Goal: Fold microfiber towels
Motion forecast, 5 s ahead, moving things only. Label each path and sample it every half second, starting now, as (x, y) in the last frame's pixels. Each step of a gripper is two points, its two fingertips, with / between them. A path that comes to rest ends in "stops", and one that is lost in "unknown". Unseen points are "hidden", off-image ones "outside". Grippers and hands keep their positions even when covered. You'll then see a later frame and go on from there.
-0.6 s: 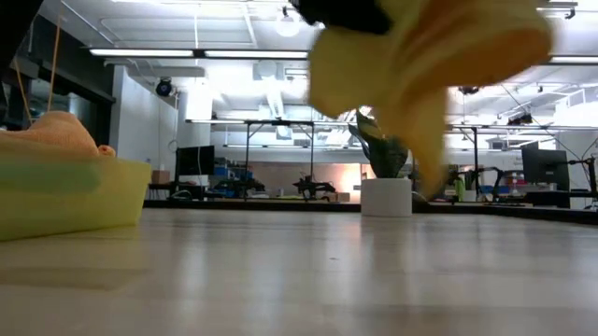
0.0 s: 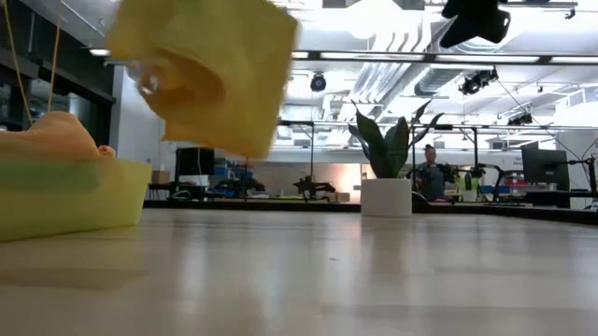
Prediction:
yellow microfiber towel: (206, 67) (150, 82) (93, 97) (37, 112) stops
robot's left gripper: (205, 6)/(205, 6) outside outside (44, 135)/(28, 128) (86, 55)/(63, 36) outside (141, 3)/(141, 3) (150, 48)/(150, 48) (155, 74)/(155, 74) stops
robot's right gripper: (448, 18)/(446, 45) (451, 24)/(448, 49) (442, 28)/(443, 51) (441, 28)/(443, 51) (438, 33)/(440, 54) (432, 29)/(434, 47) (438, 24)/(438, 26) (453, 7)/(453, 7) (480, 33)/(480, 33) (493, 58)/(493, 58) (492, 71)/(492, 71)

